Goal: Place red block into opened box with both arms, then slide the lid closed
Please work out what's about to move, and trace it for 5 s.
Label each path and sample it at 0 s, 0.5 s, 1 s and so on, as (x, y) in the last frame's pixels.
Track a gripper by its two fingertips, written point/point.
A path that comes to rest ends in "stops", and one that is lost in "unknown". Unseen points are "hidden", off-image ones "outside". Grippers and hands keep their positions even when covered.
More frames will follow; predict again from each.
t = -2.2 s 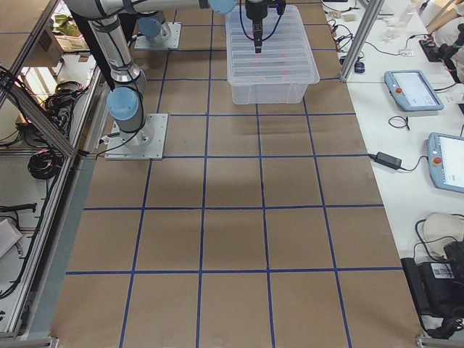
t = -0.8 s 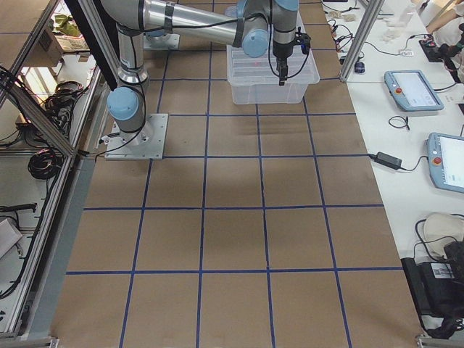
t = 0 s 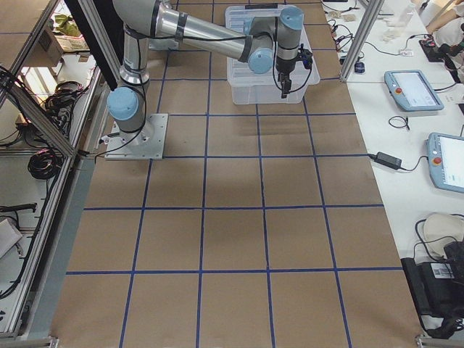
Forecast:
clear plastic box lid: (270, 46) (271, 55) (273, 64) (274, 68) stops
robot's left gripper: outside outside/(249, 6) (248, 11)/(248, 17) (249, 17)/(248, 22) (250, 19)/(249, 20) (258, 9)/(257, 11) outside outside (262, 13)/(263, 16) (260, 26)/(260, 28) (259, 35)/(259, 37)
robot's right gripper: (280, 83)/(284, 97) (283, 92)/(286, 107) (285, 106)/(287, 122) (285, 113)/(288, 130) (286, 113)/(288, 129) (286, 93)/(288, 110) (269, 63)/(269, 80) (264, 45)/(263, 60) (264, 38)/(263, 53) stops

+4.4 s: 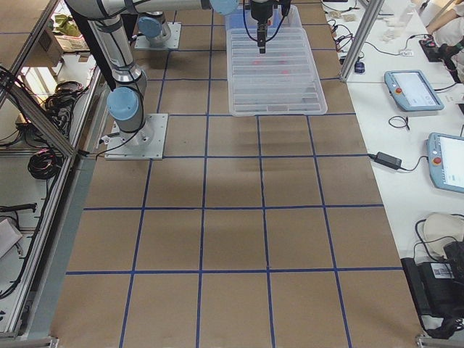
robot's left gripper: (260, 25)/(260, 27) (259, 34)/(259, 36) (258, 40)/(258, 42) (256, 42)/(256, 44) (256, 40)/(257, 44) (261, 28)/(262, 34) (266, 1)/(268, 8) outside outside stops
robot's right gripper: (265, 38)/(263, 53) (265, 38)/(263, 53) (265, 38)/(264, 53) (265, 38)/(264, 53) (265, 38)/(264, 53) (265, 38)/(264, 53) (265, 39)/(263, 53) (267, 47)/(267, 62) (270, 91)/(272, 108) (272, 120)/(274, 138) (271, 119)/(272, 137)

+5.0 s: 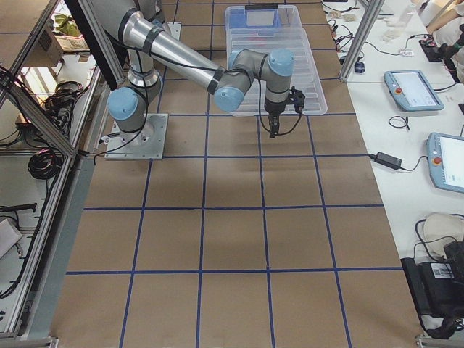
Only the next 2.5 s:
clear plastic box lid: (274, 70) (273, 60) (271, 51) (270, 45) stops
robot's right gripper: (271, 119)/(272, 137) (272, 105)/(274, 122) (271, 93)/(273, 109) (270, 84)/(271, 100) (273, 81)/(275, 97) (272, 60)/(274, 76)

